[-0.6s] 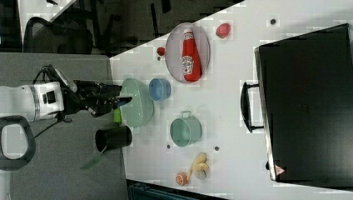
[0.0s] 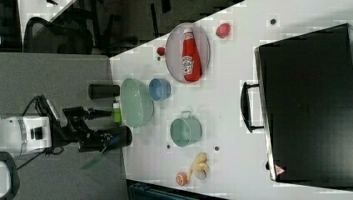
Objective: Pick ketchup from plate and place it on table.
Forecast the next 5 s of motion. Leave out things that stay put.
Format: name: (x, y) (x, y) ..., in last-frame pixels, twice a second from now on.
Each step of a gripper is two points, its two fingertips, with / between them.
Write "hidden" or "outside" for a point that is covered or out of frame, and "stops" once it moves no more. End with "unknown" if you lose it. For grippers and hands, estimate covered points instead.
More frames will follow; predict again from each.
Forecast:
red ketchup bottle: (190, 57) (190, 57) (190, 57) (190, 57) (190, 57) (190, 56) (190, 54) (189, 51) (171, 56) (152, 62) (134, 67)
black robot gripper: (112, 113)/(119, 136) (130, 100)/(142, 118) (147, 89)/(160, 101) (164, 81)/(174, 85) (175, 75)/(186, 75) (184, 69)/(197, 69) (186, 65)/(200, 64) (186, 61)/(201, 61) (167, 70)/(185, 69) (147, 78)/(168, 77) (127, 87)/(151, 86)

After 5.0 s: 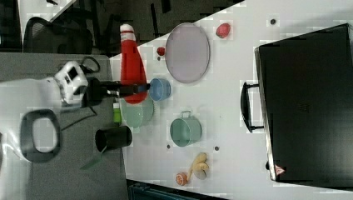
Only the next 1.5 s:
red ketchup bottle: (132, 67) (160, 79) (187, 91) (211, 102)
black robot gripper: (126, 88)/(149, 86) (153, 97)/(173, 97) (179, 107)/(197, 107) (203, 115)/(217, 116)

